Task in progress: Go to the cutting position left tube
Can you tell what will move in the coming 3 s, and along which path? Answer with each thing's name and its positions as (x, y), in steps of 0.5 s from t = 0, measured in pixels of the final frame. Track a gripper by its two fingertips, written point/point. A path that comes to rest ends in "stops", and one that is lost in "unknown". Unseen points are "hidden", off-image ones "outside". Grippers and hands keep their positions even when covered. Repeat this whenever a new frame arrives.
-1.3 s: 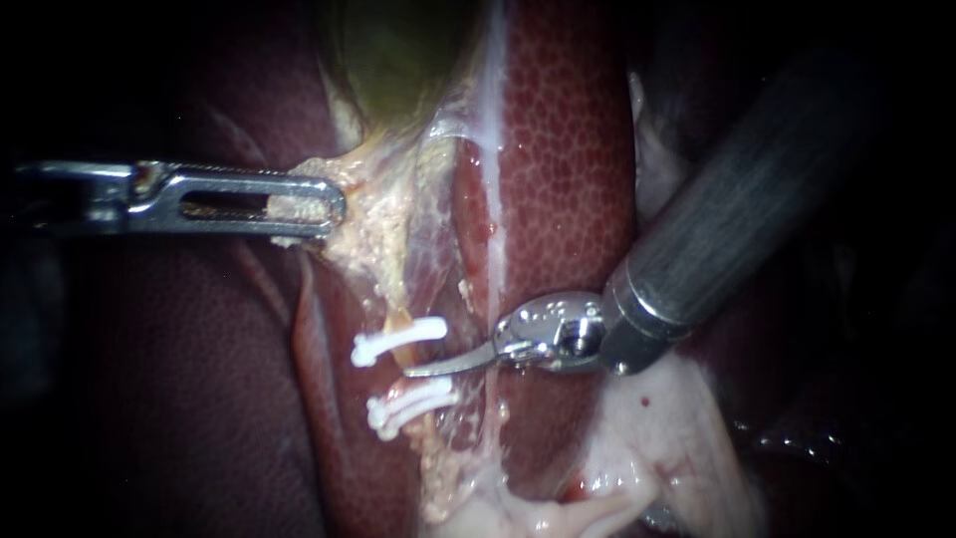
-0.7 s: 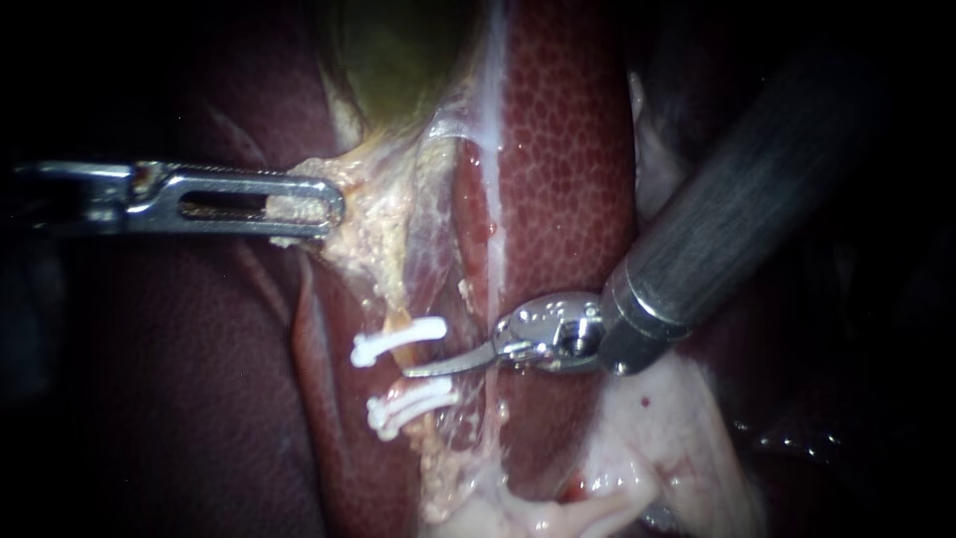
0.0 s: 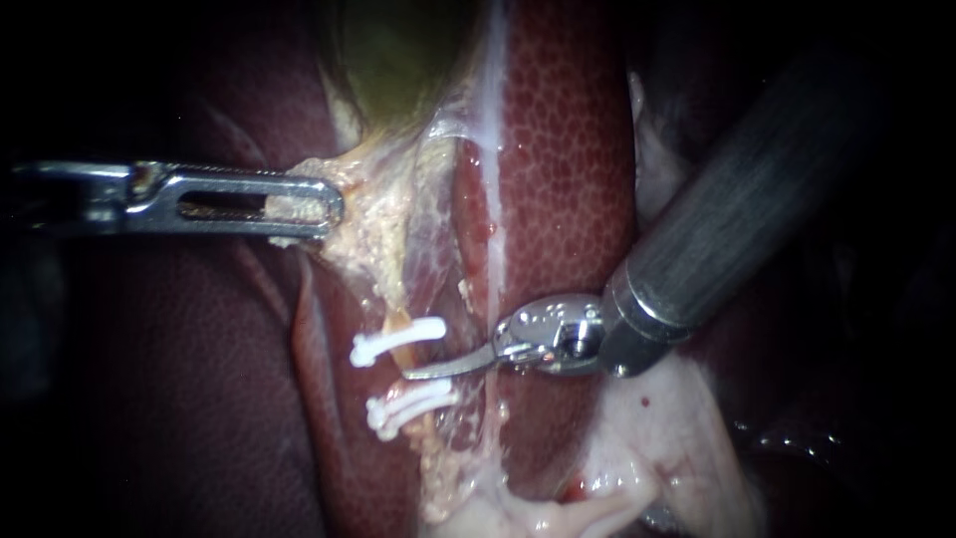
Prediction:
right gripper: (403, 375)/(405, 374) (420, 388)/(417, 367) (437, 401)/(429, 361) (424, 403)/(422, 353) (403, 402)/(411, 347) (380, 410)/(396, 356) (361, 418)/(382, 363)

